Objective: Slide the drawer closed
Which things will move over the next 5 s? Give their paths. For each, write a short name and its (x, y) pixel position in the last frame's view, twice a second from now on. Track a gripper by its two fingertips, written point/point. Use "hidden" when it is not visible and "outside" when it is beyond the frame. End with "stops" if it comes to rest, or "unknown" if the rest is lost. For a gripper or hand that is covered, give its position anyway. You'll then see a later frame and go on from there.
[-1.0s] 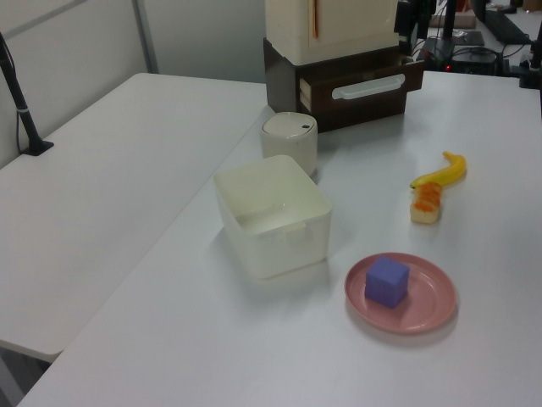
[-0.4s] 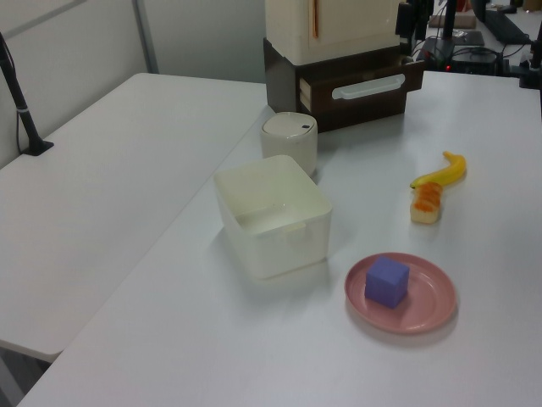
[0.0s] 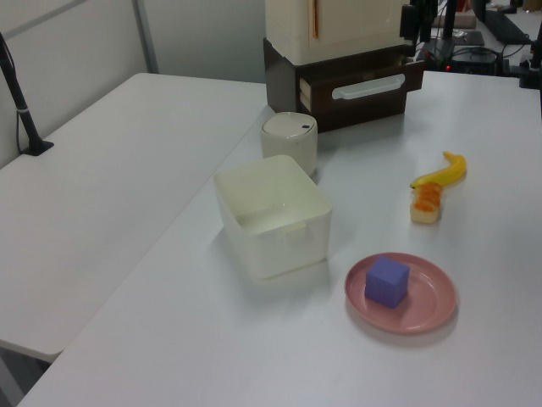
gripper: (425, 41)/(411, 55) (430, 43)/(416, 57) (442, 46)/(429, 61) (451, 56)/(437, 70) (443, 87)/(438, 93) (427, 101)/(426, 101) (399, 111)/(399, 111) (388, 104)/(388, 105) (379, 98)/(379, 98) (376, 101)/(376, 101) (375, 95)/(374, 95)

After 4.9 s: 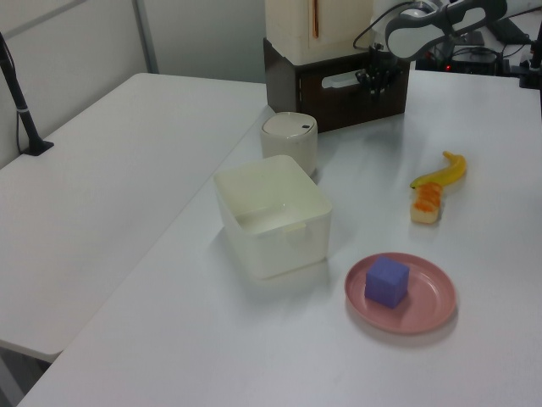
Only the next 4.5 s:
gripper: (375, 97)/(375, 97) (374, 94)/(374, 94) (376, 80)/(376, 80) (394, 70)/(394, 71) (413, 68)/(412, 68) (413, 68)/(413, 69) (395, 62)/(395, 62) (398, 59)/(390, 65) (402, 49)/(385, 63) (406, 41)/(391, 55)

